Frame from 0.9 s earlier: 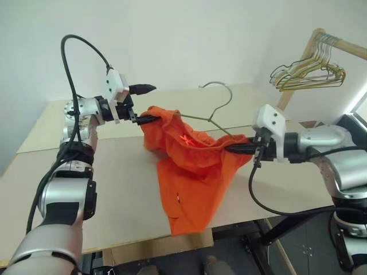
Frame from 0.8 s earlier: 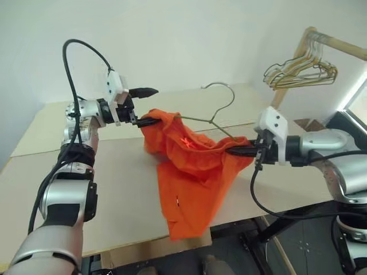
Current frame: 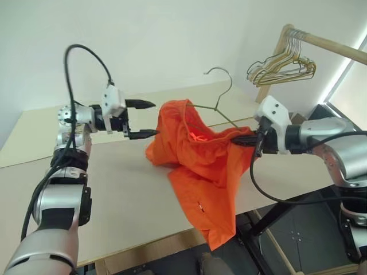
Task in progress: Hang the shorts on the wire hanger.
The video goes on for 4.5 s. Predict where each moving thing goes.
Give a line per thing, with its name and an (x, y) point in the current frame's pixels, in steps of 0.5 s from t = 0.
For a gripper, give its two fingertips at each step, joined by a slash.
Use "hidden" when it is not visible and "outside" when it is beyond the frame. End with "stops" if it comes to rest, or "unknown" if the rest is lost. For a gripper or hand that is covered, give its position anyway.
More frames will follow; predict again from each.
orange shorts: (202, 166) (234, 156) (283, 140) (315, 131) (318, 127) (315, 132) (318, 135) (321, 138) (326, 143) (339, 160)
wire hanger: (212, 115) (265, 112) (326, 106) hidden hidden hidden hidden hidden hidden hidden
left gripper: (155, 105)/(159, 132) (140, 88)/(150, 114) (153, 90)/(164, 115) (158, 95)/(169, 118) (161, 99)/(173, 123) (160, 101)/(173, 125) (160, 102)/(173, 126) (160, 103)/(173, 126) (138, 115)/(153, 136) (127, 133)/(143, 152)
right gripper: (231, 141)/(232, 139) (272, 140)/(274, 138) (321, 129)/(322, 126) (340, 108)/(342, 107) (344, 96)/(346, 94) (341, 102)/(342, 101) outside outside (285, 75)/(334, 60) (231, 119)/(265, 100)

